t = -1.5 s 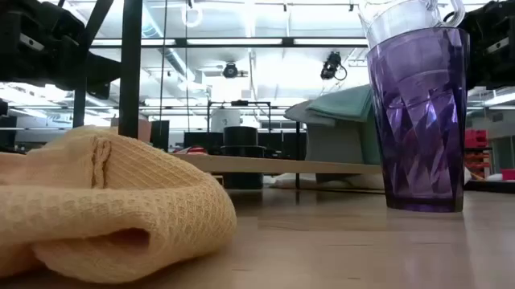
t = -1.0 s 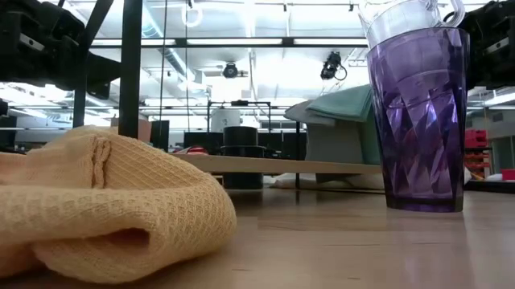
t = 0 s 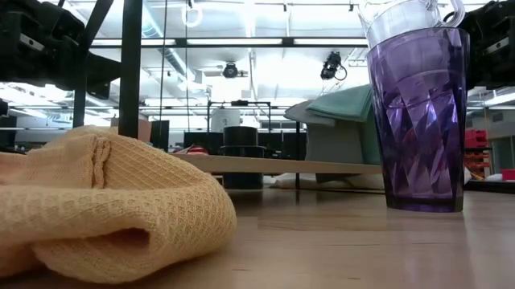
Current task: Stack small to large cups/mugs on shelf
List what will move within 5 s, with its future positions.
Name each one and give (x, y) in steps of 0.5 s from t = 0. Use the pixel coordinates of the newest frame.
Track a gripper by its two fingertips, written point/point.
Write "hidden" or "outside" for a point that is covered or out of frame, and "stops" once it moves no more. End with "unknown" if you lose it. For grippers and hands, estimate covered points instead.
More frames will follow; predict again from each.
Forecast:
robot's left gripper: (128, 70)/(126, 68) (128, 70)/(126, 68) (128, 70)/(126, 68) (128, 70)/(126, 68) (128, 70)/(126, 68) (128, 70)/(126, 68) (128, 70)/(126, 68) (129, 70)/(126, 68) (129, 66)/(127, 65) (129, 64)/(127, 62) (129, 36)/(127, 34)
robot's right gripper: (403, 68)/(401, 70) (403, 68)/(401, 70) (403, 68)/(401, 70) (403, 68)/(401, 70) (403, 68)/(401, 70) (403, 68)/(401, 70) (403, 68)/(401, 70) (403, 62)/(401, 64) outside outside outside

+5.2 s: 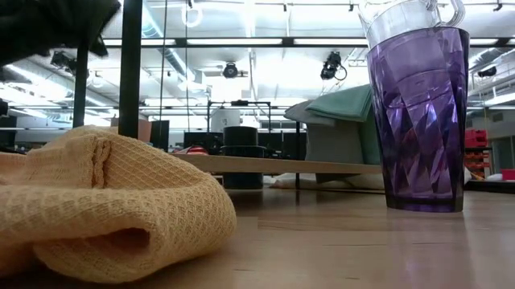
robot's right gripper: outside outside outside outside outside outside outside outside outside outside (383, 9)/(377, 21)

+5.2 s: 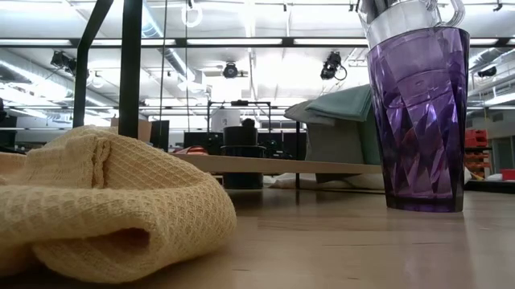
robot's right gripper: (373, 16)/(368, 27) (378, 17)/(372, 30) (380, 15)/(373, 28) (378, 18)/(371, 30) (380, 20)/(373, 34) (381, 34)/(374, 45) (384, 31)/(380, 40) (383, 35)/(382, 36) (386, 30)/(386, 31) (376, 1)/(376, 1) outside

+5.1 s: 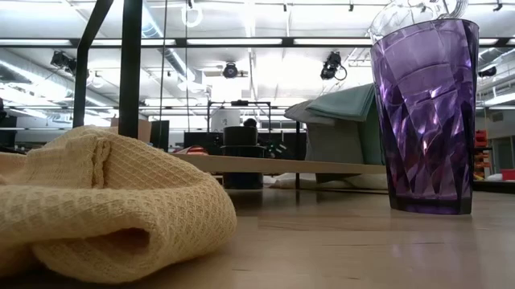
robot's right gripper: outside outside outside outside outside outside outside outside outside outside outside/(426, 11)

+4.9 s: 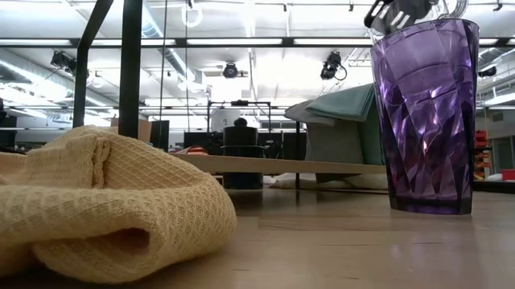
purple faceted tumbler: (426, 115) (426, 115) (430, 115) (420, 114) (410, 114) (402, 116) (398, 118) stops
clear mug with handle: (419, 45) (422, 45) (422, 46) (409, 42) (399, 35) (393, 20) (391, 8) hidden hidden hidden hidden
robot's right gripper: outside/(425, 7) outside/(446, 13) (444, 8)/(442, 9) (421, 12)/(421, 12) (417, 6)/(417, 6) outside outside outside outside outside outside

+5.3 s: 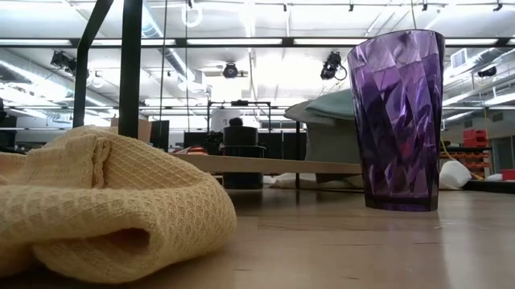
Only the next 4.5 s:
robot's right gripper: outside outside outside outside outside outside/(423, 2) outside/(404, 24) (453, 41)/(409, 65) (452, 59)/(414, 78) (428, 66)/(423, 68)

